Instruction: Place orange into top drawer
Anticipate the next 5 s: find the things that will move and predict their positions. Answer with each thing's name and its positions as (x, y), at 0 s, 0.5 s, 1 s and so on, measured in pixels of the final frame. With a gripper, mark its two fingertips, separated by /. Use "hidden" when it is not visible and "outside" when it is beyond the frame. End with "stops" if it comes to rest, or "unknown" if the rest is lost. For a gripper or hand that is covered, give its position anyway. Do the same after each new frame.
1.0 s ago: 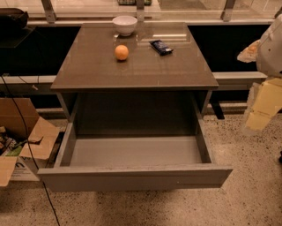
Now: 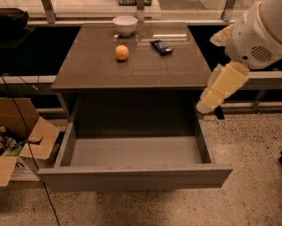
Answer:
robot gripper: (202, 109)/(212, 40) (175, 96)/(187, 32) (149, 82)/(163, 24) (130, 79)/(148, 28) (118, 72)/(138, 28) (110, 66)/(130, 30) (108, 63)/(127, 32) (107, 61)/(125, 33) (107, 60)/(125, 33) (108, 60)/(125, 34) (109, 62)/(125, 38)

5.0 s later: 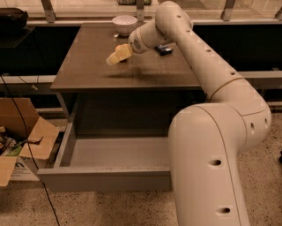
orange: (122, 53) (121, 53) (118, 54) (117, 55) (122, 57) (130, 60) (138, 63) (145, 95) (145, 107) (147, 117) (152, 130)
robot gripper: (109, 62)/(125, 38) (111, 60)/(121, 45) (113, 58)/(118, 50) (113, 59)/(117, 51) (117, 62)/(122, 53) (125, 66)/(129, 56) (133, 71)/(136, 60) (139, 102)/(142, 92) (139, 114)/(141, 104) (141, 123)/(143, 114) (147, 136)/(149, 127)

